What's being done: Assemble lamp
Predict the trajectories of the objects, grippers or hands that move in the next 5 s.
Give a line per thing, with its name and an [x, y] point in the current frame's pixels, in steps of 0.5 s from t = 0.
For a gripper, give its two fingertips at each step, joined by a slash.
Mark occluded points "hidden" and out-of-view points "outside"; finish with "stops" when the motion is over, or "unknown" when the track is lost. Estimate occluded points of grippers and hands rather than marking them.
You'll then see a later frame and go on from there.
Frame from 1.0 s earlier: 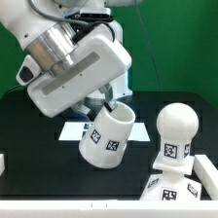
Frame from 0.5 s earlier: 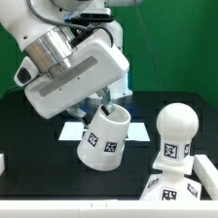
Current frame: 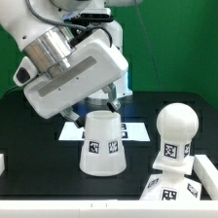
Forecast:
white lamp shade: [103, 144] [106, 144] [106, 144] [106, 144] [106, 144] [104, 144] [106, 138] [118, 85] [121, 62] [126, 49] [180, 65]
gripper: [85, 125]/[113, 112] [70, 110]/[101, 97] [70, 108]/[107, 102] [66, 119]/[102, 114] [65, 124]/[103, 122] [77, 123]/[90, 123] [83, 122]/[86, 122] [95, 62]/[97, 62] [97, 48]/[99, 48] [104, 23]/[107, 24] [157, 37]/[160, 37]

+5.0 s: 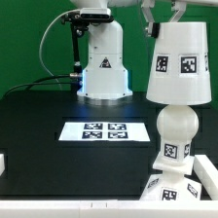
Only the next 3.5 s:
white lamp shade: [180, 65] [179, 69] [179, 76] [179, 86] [179, 107] [177, 128] [176, 139] [176, 139]
gripper: [157, 37]/[160, 37] [162, 47]/[165, 48] [158, 48]/[161, 48] [158, 55]/[161, 55] [163, 82]/[166, 83] [159, 98]/[162, 98] [148, 95]/[173, 99] [124, 41]/[173, 46]

